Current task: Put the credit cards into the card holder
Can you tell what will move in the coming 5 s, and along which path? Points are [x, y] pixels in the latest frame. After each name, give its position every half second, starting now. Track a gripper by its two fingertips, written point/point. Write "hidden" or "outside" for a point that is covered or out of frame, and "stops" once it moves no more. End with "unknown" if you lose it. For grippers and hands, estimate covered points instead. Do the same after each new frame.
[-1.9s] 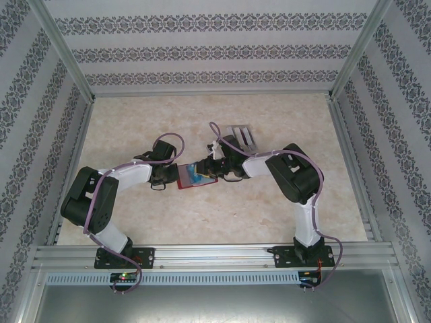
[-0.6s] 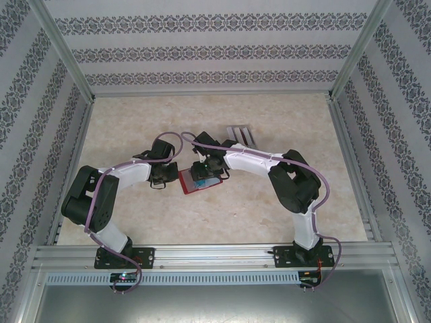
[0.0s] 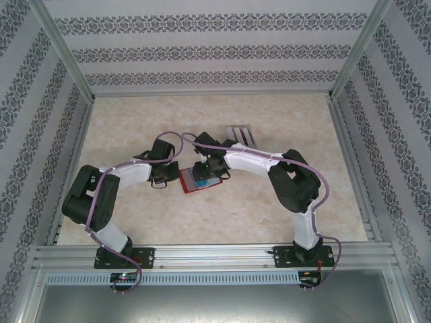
robot's right gripper: [198, 177]/[208, 175] [196, 178]/[205, 176] [187, 179]/[196, 178] [195, 174]/[205, 173] [205, 181]/[216, 179] [196, 180]/[205, 180] [184, 175]/[192, 175] [210, 175]/[222, 175] [208, 181]/[219, 181] [205, 178]/[213, 178] [193, 178]/[202, 178]

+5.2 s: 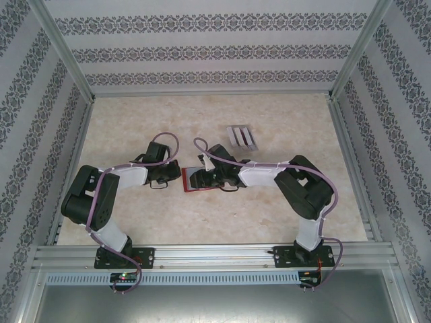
robot's left gripper: [179, 174]/[179, 174] [178, 175]/[184, 173] [178, 175]/[185, 172] [179, 175]/[186, 172] [179, 175]/[187, 171] [179, 175]/[186, 172] [180, 175]/[185, 172] [181, 179]/[184, 179] [189, 179]/[189, 179] stops
robot's right gripper: [191, 183]/[199, 183] [196, 183]/[202, 182] [197, 180]/[210, 177] [194, 184]/[207, 180] [197, 183]/[203, 181] [197, 182]/[202, 181] [195, 183]/[199, 181] [194, 182]/[198, 181] [194, 181]/[202, 180] [197, 181]/[207, 178] [199, 171]/[212, 169]

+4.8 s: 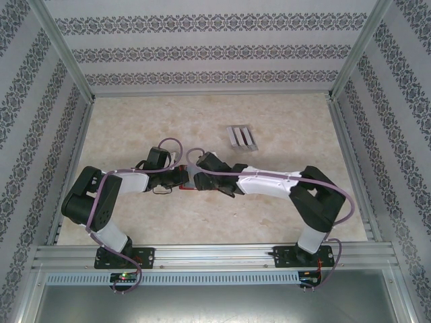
robot's left gripper: [189, 179]/[189, 179] [189, 179]/[189, 179] [188, 178]/[188, 178] [188, 178]/[188, 178] [187, 177]/[187, 177] [186, 177]/[186, 177] [169, 172]/[178, 169] [154, 176]/[171, 171] stops
robot's right gripper: [199, 180]/[212, 177] [191, 175]/[206, 173] [194, 162]/[209, 164] [189, 162]/[203, 164] [207, 166]/[220, 167] [205, 168]/[217, 167] [224, 133]/[240, 130] [226, 134]/[242, 128] [234, 135]/[248, 129] stops

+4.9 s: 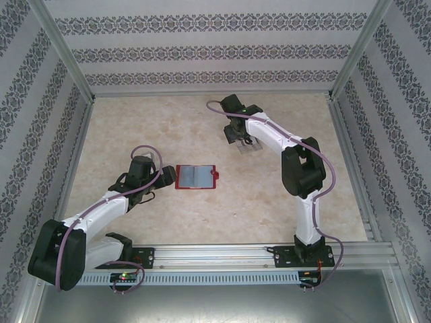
pale pink credit card: hidden hidden hidden hidden hidden hidden hidden hidden hidden [238, 137] [208, 168]
clear slotted card rack: [246, 139] [246, 139] [246, 139] [246, 139] [246, 139] [249, 138] [249, 138] [251, 137] [252, 137] [254, 136] [255, 135]
robot's left gripper: [153, 178]/[172, 173] [154, 178]/[173, 173] [154, 178]/[173, 173] [154, 179]/[173, 173] [155, 179]/[174, 174] [155, 179]/[174, 174] [155, 179]/[174, 174] [156, 180]/[175, 175] [158, 181]/[177, 176] [161, 183]/[180, 178] [169, 182]/[185, 177]
robot's right gripper: [234, 137]/[248, 131] [230, 136]/[245, 131] [236, 136]/[251, 130] [238, 136]/[253, 130] [233, 137]/[249, 131] [240, 139]/[255, 132] [244, 136]/[257, 130] [246, 135]/[253, 131] [248, 134]/[249, 133] [241, 131]/[242, 131] [212, 167]/[212, 167]

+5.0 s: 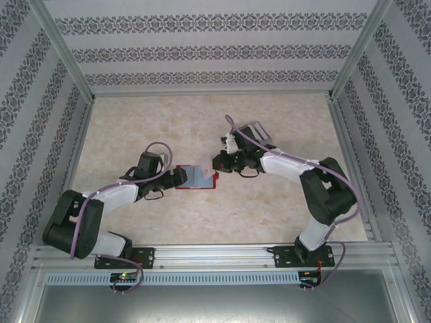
pale pink credit card: [208, 168] [200, 173] [202, 174] [201, 176] [197, 174] [193, 174] [191, 175] stops
robot's left gripper: [169, 182]/[185, 177] [171, 180]/[182, 177] [172, 180]/[183, 176] [173, 179]/[181, 177] [176, 177]/[180, 176] stops
robot's right gripper: [212, 167]/[213, 167] [205, 173]/[206, 173] [208, 174]/[208, 175] [205, 177]/[206, 177] [202, 175]/[203, 176] [198, 174]/[198, 174] [195, 176]/[197, 177] [197, 178]/[198, 178] [194, 180]/[194, 180] [195, 178]/[199, 179] [202, 179]/[211, 180]

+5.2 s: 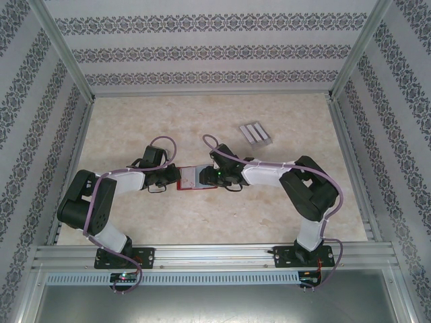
robot's left gripper: [178, 177]/[180, 176] [178, 177]/[180, 176] [178, 177]/[180, 176] [178, 177]/[180, 176] [178, 177]/[180, 176] [169, 179]/[178, 176] [149, 179]/[164, 172] [149, 183]/[169, 175] [152, 184]/[172, 177] stops
robot's right gripper: [202, 180]/[211, 181] [191, 179]/[199, 181] [184, 179]/[191, 180] [206, 173]/[214, 174] [203, 176]/[211, 178] [186, 177]/[193, 177] [194, 170]/[202, 169] [235, 135]/[250, 131] [242, 139]/[263, 131] [252, 136]/[273, 126] [255, 133]/[271, 125]

